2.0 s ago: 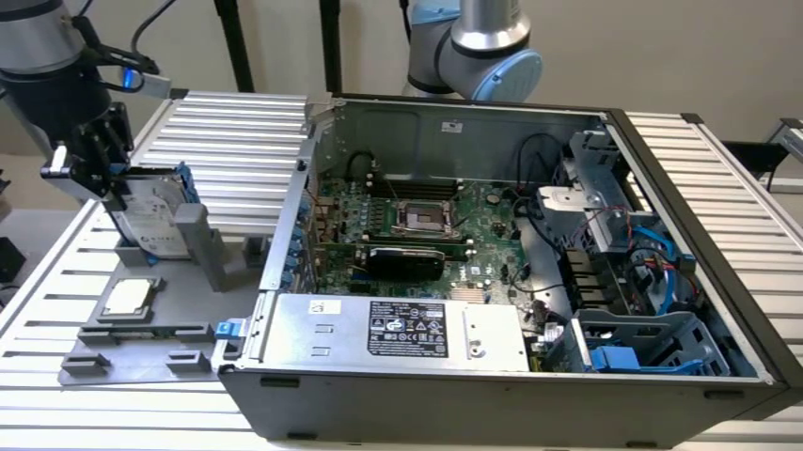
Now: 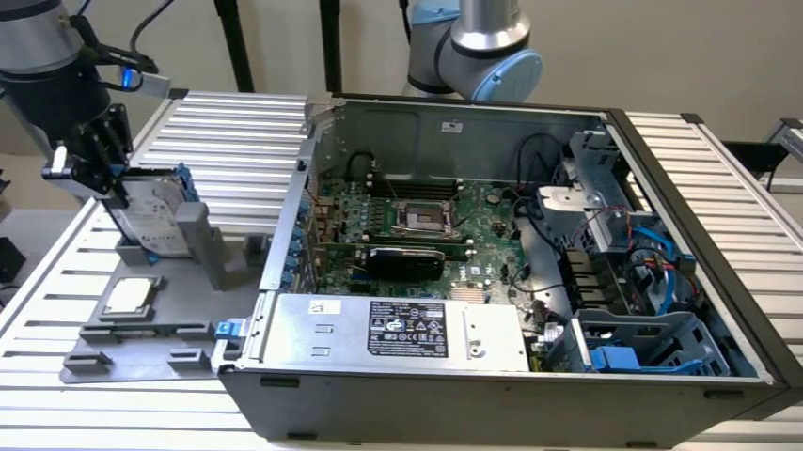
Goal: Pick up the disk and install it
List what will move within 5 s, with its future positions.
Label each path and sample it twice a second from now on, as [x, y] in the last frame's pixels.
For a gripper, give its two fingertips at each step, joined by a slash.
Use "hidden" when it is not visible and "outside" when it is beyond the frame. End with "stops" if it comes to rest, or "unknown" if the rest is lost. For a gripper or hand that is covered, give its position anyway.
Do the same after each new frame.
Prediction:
hard drive in blue caddy: [158, 215] [157, 214] [156, 212] [155, 209] [151, 201] [147, 194] [141, 180] [135, 164] [133, 151] [139, 135] [149, 119]
gripper: [128, 194]/[121, 206] [128, 193]/[121, 206] [127, 191]/[121, 204] [124, 186]/[117, 199] [121, 180]/[114, 193] [115, 170]/[108, 184] [107, 155]/[99, 168] [98, 139]/[89, 151] [95, 121]/[86, 134] [104, 102]/[95, 115] [116, 83]/[107, 95]

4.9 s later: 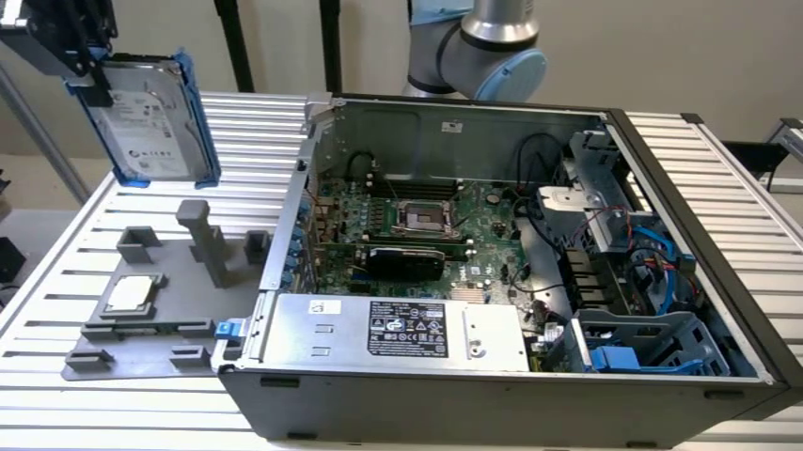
hard drive in blue caddy: [146, 123] [163, 101] [183, 85] [202, 73] [222, 64] [244, 65] [267, 68] [292, 74] [317, 79] [342, 85] [366, 91]
gripper: [114, 87]/[105, 100] [127, 68]/[118, 80] [143, 51]/[135, 64] [161, 36]/[153, 48] [183, 27]/[176, 39] [207, 27]/[201, 40] [231, 32]/[226, 45] [256, 38]/[252, 51] [281, 43]/[278, 57] [306, 49]/[304, 64] [331, 56]/[331, 71]

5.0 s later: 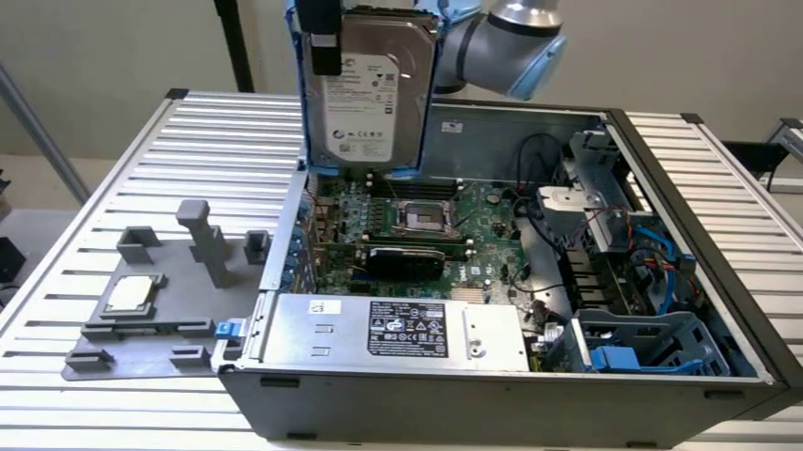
hard drive in blue caddy: [366, 91] [393, 99] [419, 106] [445, 114] [471, 121] [498, 129] [524, 139] [549, 149] [571, 162] [594, 173] [619, 185]
gripper: [331, 56]/[331, 71] [357, 62]/[358, 78] [383, 69]/[385, 85] [407, 76]/[410, 93] [432, 83]/[436, 101] [458, 91]/[463, 109] [483, 100]/[490, 119] [504, 110]/[512, 130] [524, 122]/[533, 143] [545, 133]/[556, 156] [568, 146]/[580, 170]

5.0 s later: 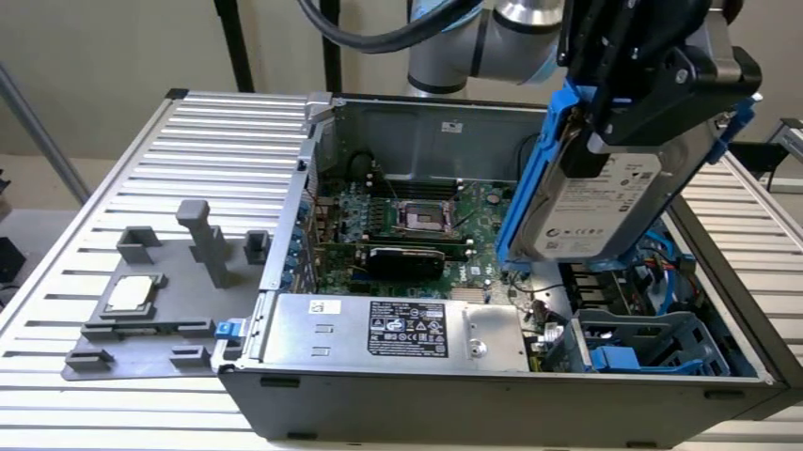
hard drive in blue caddy: [619, 185] [640, 199] [662, 213] [685, 232] [710, 241] [739, 236] [749, 236] stops
gripper: [568, 146]/[580, 170] [592, 159]/[606, 184] [616, 173]/[632, 200] [641, 188]/[658, 216] [667, 198]/[687, 227] [699, 196]/[719, 226] [708, 194]/[727, 223] stops

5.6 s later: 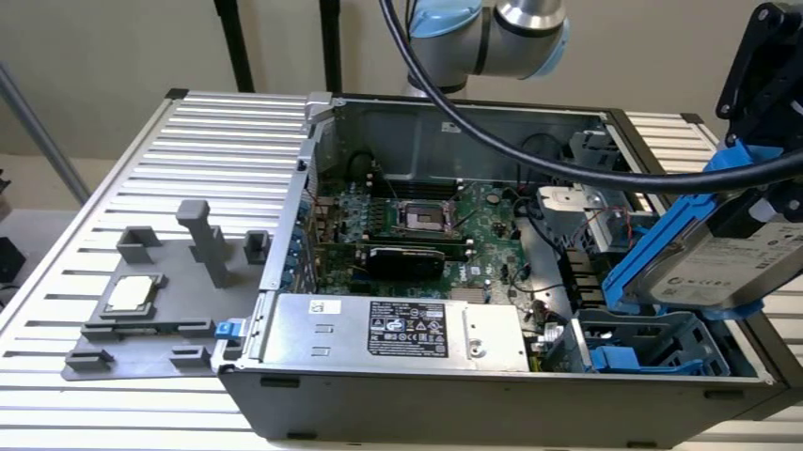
hard drive in blue caddy: [755, 237] [748, 246] [737, 253] [729, 259] [723, 264] [721, 270] [718, 275] [714, 279] [710, 283] [706, 284] [702, 286]
gripper: [711, 197]/[726, 226] [705, 205]/[720, 234] [696, 215]/[711, 243] [689, 221]/[704, 250] [684, 226]/[700, 254] [684, 232]/[700, 260] [683, 237]/[698, 265] [680, 243]/[696, 271] [677, 248]/[692, 276] [673, 246]/[688, 274] [670, 248]/[685, 275]

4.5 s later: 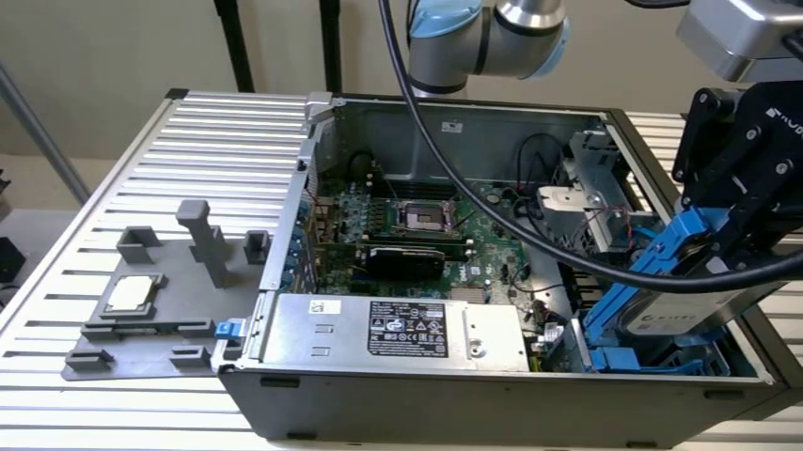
hard drive in blue caddy: [706, 284] [702, 286] [700, 288] [699, 289] [698, 291] [695, 293] [690, 296] [684, 299] [679, 302] [663, 319] [629, 352]
gripper: [673, 246]/[688, 274] [670, 248]/[685, 275] [667, 251]/[682, 278] [667, 251]/[682, 278] [664, 254]/[679, 281] [661, 257]/[675, 284] [655, 261]/[668, 287] [649, 264]/[662, 291] [645, 267]/[658, 293] [643, 270]/[656, 296] [639, 267]/[656, 303]

